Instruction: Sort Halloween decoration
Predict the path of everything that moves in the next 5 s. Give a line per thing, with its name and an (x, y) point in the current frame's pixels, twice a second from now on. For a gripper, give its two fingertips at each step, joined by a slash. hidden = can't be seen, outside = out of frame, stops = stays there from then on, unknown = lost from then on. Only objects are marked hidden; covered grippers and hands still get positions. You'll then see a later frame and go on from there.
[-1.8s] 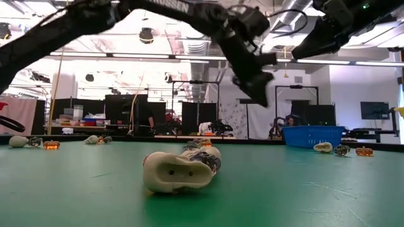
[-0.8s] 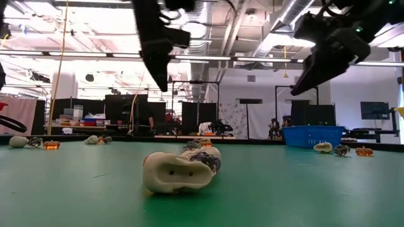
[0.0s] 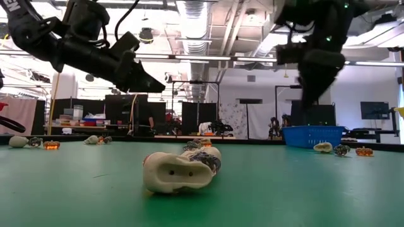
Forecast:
gray translucent skull: (342, 150) (342, 150) (341, 150) (340, 150) (339, 150) (335, 143) (331, 134) (326, 125) (342, 152) (343, 169) (339, 169)
robot's left gripper: (163, 89)/(165, 87) (164, 89)/(165, 87) (164, 89)/(165, 87) (164, 89)/(165, 87) (164, 89)/(165, 87) (164, 89)/(165, 87) (164, 89)/(165, 87) (164, 89)/(165, 87) (164, 88)/(166, 86) (175, 60)/(171, 53) (247, 19)/(231, 6)
robot's right gripper: (303, 114)/(302, 114) (338, 118)/(333, 122) (340, 136)/(333, 135) (341, 149)/(334, 147) (341, 159)/(335, 156) (336, 158)/(332, 156) (336, 158)/(335, 157) (339, 128)/(336, 131) outside outside/(403, 86) (338, 77)/(333, 80)

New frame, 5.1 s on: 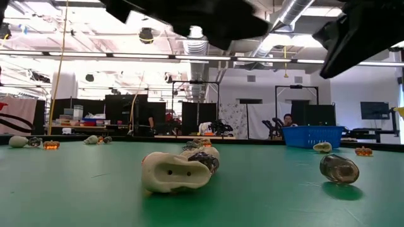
gray translucent skull: (339, 169) (339, 169) (339, 169) (339, 169) (339, 169) hidden hidden (328, 116) hidden hidden hidden
robot's left gripper: (270, 29)/(256, 15) (347, 122)/(350, 118) (348, 153)/(352, 156) (342, 154)/(349, 161) (347, 146)/(358, 152) (376, 175)/(393, 189) (363, 189)/(374, 202) (353, 179)/(357, 182) outside outside outside
robot's right gripper: (329, 75)/(324, 76) (351, 47)/(343, 50) (347, 41)/(339, 44) (336, 45)/(329, 48) (336, 45)/(329, 48) (337, 45)/(330, 48) (340, 45)/(333, 48) (339, 45)/(333, 48) (339, 44)/(332, 47) (331, 16)/(326, 20) (360, 14)/(352, 19)

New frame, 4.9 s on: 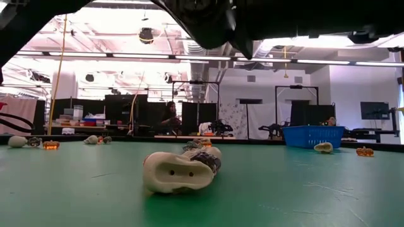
robot's left gripper: outside outside (260, 44)/(257, 40) (141, 79)/(140, 78) (153, 89)/(155, 86) (209, 121)/(214, 118) (206, 140)/(213, 140) (202, 142)/(208, 142) (202, 142)/(208, 142) (203, 141)/(209, 141) (203, 144)/(207, 145)
robot's right gripper: (359, 14)/(351, 19) (377, 40)/(369, 43) (353, 45)/(348, 47) (308, 35)/(305, 37) (270, 61)/(269, 62) (279, 88)/(277, 88) (289, 99)/(287, 99) (283, 101)/(282, 101) stops

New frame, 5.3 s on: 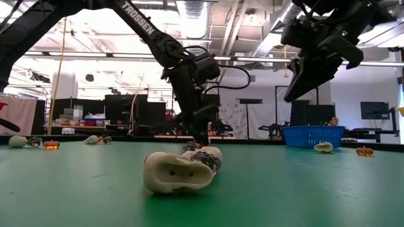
small orange pumpkin: (204, 143) (156, 112) (99, 87) hidden hidden hidden hidden hidden hidden hidden hidden
robot's left gripper: (205, 144)/(207, 144) (172, 111)/(173, 107) (22, 78)/(14, 67) outside outside (25, 58)/outside (159, 55)/(154, 52) (153, 64)/(152, 59) (153, 64)/(151, 61) (153, 72)/(152, 70) (153, 72)/(152, 70)
robot's right gripper: (285, 101)/(284, 101) (283, 98)/(281, 99) (269, 86)/(268, 87) (257, 71)/(256, 72) (243, 48)/(242, 49) (237, 62)/(236, 63) (255, 103)/(254, 105) (210, 115)/(211, 115) (204, 136)/(205, 135) (204, 140)/(205, 140) (206, 144)/(206, 144)

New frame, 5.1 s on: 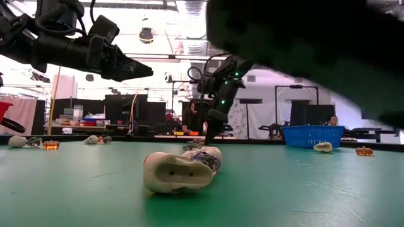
white toy skull: (205, 141) (225, 96) (253, 135) (249, 151) (245, 151) (244, 149) (245, 152) (247, 144) (256, 110) hidden hidden
robot's right gripper: (205, 144)/(206, 144) (226, 99)/(226, 101) (315, 66)/(315, 67) (301, 79)/(295, 86) (268, 100)/(246, 106) (263, 153)/(239, 151) (254, 152)/(232, 150) (254, 164)/(242, 162) (275, 94)/(265, 98) outside outside

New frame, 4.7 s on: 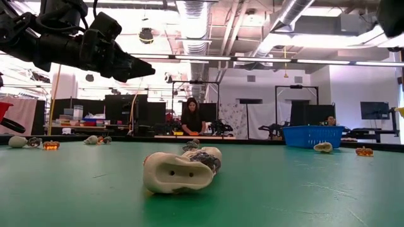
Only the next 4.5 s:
white toy skull: hidden hidden hidden hidden hidden hidden hidden (298, 90) (306, 107) hidden
robot's right gripper: outside outside outside outside outside outside outside (308, 83)/(308, 83) (308, 110)/(308, 110) (304, 117)/(306, 115)

